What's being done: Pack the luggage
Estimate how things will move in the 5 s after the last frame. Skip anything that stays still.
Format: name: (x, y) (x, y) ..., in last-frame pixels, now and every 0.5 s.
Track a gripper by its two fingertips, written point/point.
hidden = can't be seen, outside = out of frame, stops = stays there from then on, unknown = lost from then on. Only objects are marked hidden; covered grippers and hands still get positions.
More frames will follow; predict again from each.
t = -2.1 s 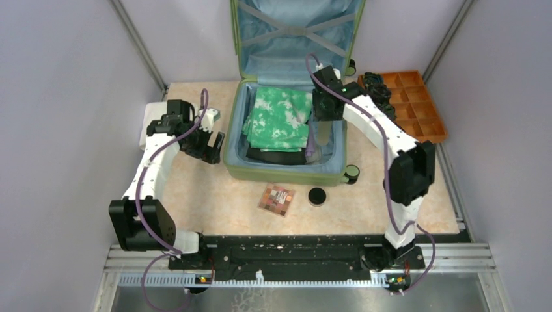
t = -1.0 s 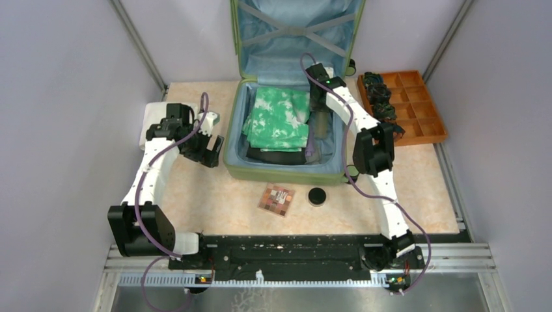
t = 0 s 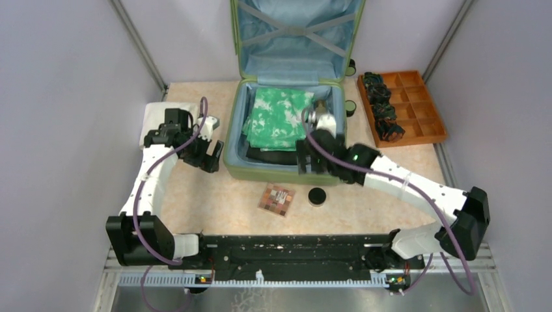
round black jar: (317, 196) hidden hidden hidden hidden hidden (318, 143) (321, 143) hidden (322, 141) (322, 141)
robot's left gripper: (197, 160)/(217, 169) (195, 161)/(216, 170) (194, 162)/(215, 171) (193, 161)/(214, 170) (193, 161)/(214, 170) (194, 162)/(214, 171) (193, 162)/(214, 172) (193, 162)/(213, 172) (193, 163)/(213, 174) (209, 176)/(226, 190) (230, 185)/(239, 206)
robot's right gripper: (301, 163)/(328, 158) (308, 209)/(333, 202) (309, 198)/(330, 193) (311, 197)/(326, 193) (299, 159)/(315, 155) (307, 126)/(322, 125) (315, 149)/(330, 148) (312, 141)/(331, 141) (300, 142)/(328, 142) (297, 204)/(322, 201) (283, 200)/(307, 198)

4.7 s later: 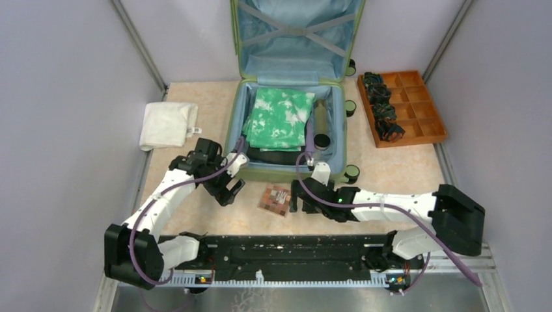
robot's left gripper: (218, 185)/(232, 201) (234, 185)/(241, 206) (248, 189)/(252, 211) (257, 203)/(257, 206) (258, 198)/(258, 198) (263, 192)/(263, 192) (262, 193)/(262, 193) (260, 194)/(260, 194) (266, 205)/(266, 205) (257, 192)/(260, 214) (254, 203)/(253, 226)
robot's right gripper: (291, 202)/(315, 201) (277, 199)/(300, 198) (276, 195)/(296, 195) (297, 202)/(298, 202) (296, 197)/(296, 197) (295, 196)/(295, 197) (295, 208)/(296, 208) (285, 211)/(285, 212) (293, 213)/(293, 213) (290, 202)/(308, 208) (287, 190)/(303, 193)

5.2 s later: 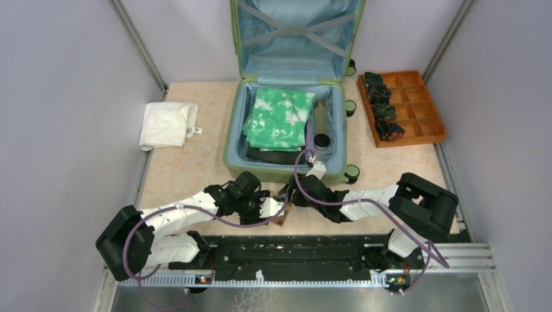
robot's left gripper: (259, 206)/(258, 222) (258, 208)/(258, 216) (255, 199)/(254, 220) (262, 200)/(259, 220) (266, 199)/(261, 217) (266, 199)/(261, 217) (267, 198)/(263, 215) (267, 197)/(264, 214) (265, 200)/(261, 217) (269, 200)/(265, 216) (267, 198)/(264, 213)
robot's right gripper: (280, 192)/(293, 194) (281, 203)/(288, 203) (282, 213)/(294, 216) (283, 219)/(295, 222) (289, 214)/(304, 218) (276, 213)/(295, 216) (279, 219)/(297, 220) (282, 214)/(297, 217) (284, 214)/(304, 217) (277, 213)/(297, 218) (278, 215)/(294, 219)

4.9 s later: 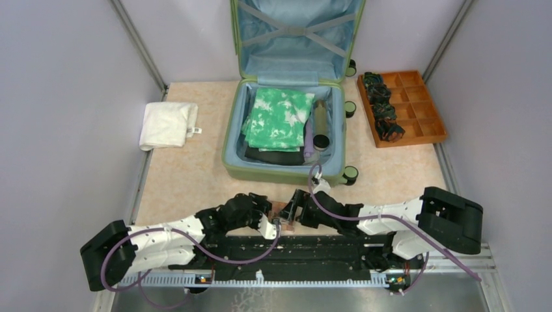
square makeup palette: (282, 215) (281, 215) (280, 213) (283, 213) (292, 224) (292, 222) (292, 221) (289, 217) (285, 206) (278, 200) (274, 198)
robot's left gripper: (267, 199)/(264, 213) (264, 199)/(263, 214) (261, 197)/(260, 212) (270, 203)/(269, 219) (268, 204)/(268, 220) (269, 205)/(268, 221) (271, 205)/(269, 221) stops
robot's right gripper: (278, 213)/(294, 218) (278, 213)/(292, 217) (276, 212)/(287, 216) (270, 201)/(274, 205) (277, 203)/(287, 210) (301, 222)/(323, 230) (293, 227)/(313, 238) (287, 225)/(296, 236) (292, 211)/(298, 218) (283, 202)/(289, 207) (283, 197)/(287, 201)

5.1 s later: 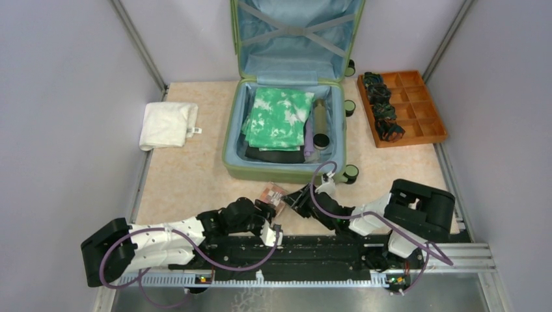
square makeup palette: (273, 198) (269, 198) (269, 199) (287, 167) (315, 148) (312, 152) stops
robot's left gripper: (274, 206)/(271, 221) (272, 199)/(269, 221) (257, 191)/(256, 218) (248, 130)/(259, 156) (237, 119)/(253, 140) (229, 115)/(247, 133) (225, 113)/(244, 130) (219, 115)/(238, 130) (220, 122)/(239, 136) (220, 121)/(239, 136) (214, 61)/(238, 72)
robot's right gripper: (282, 195)/(286, 199) (280, 193)/(281, 193) (279, 195)/(280, 195) (301, 163)/(301, 163) (328, 139)/(329, 139) (324, 143)/(324, 143) (318, 135)/(330, 140) (328, 114)/(348, 121) (317, 147)/(325, 148) (312, 142)/(324, 143) (338, 73)/(360, 79)

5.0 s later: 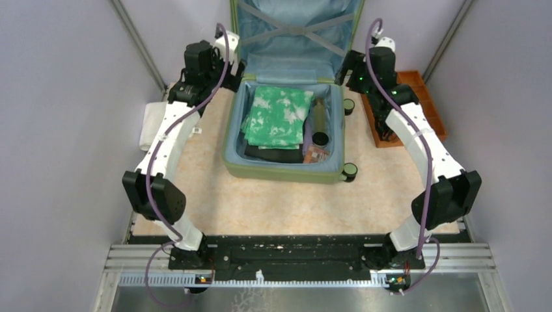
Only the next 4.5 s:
green hard-shell suitcase: (289, 94) (289, 94) (289, 94) (289, 95) (287, 99) (279, 102) (270, 111) (264, 124) (260, 133) (256, 138)
olive green bottle: (319, 116) (319, 116) (319, 116) (319, 118) (315, 131) (307, 144) hidden hidden hidden hidden
round black jar: (320, 139) (320, 139) (320, 139) (319, 142) (309, 154) (296, 165) (291, 169) (289, 169) hidden hidden
square makeup palette: (316, 154) (316, 154) (316, 154) (314, 157) (300, 169) (282, 180) (275, 182) (274, 183) hidden hidden
robot's left gripper: (214, 65)/(238, 76) (220, 38)/(244, 44) (216, 51)/(238, 55) (206, 64)/(229, 67) (207, 83)/(230, 87) (205, 91)/(228, 94) (206, 103)/(229, 109) (201, 149)/(222, 156) (187, 174)/(200, 191) (191, 179)/(206, 199)
robot's right gripper: (336, 76)/(358, 82) (347, 42)/(364, 49) (341, 42)/(352, 44) (347, 40)/(348, 40) (353, 59)/(354, 59) (342, 77)/(343, 77) (330, 99)/(331, 99) (316, 132)/(319, 130) (301, 162)/(302, 160) (308, 158)/(319, 154)

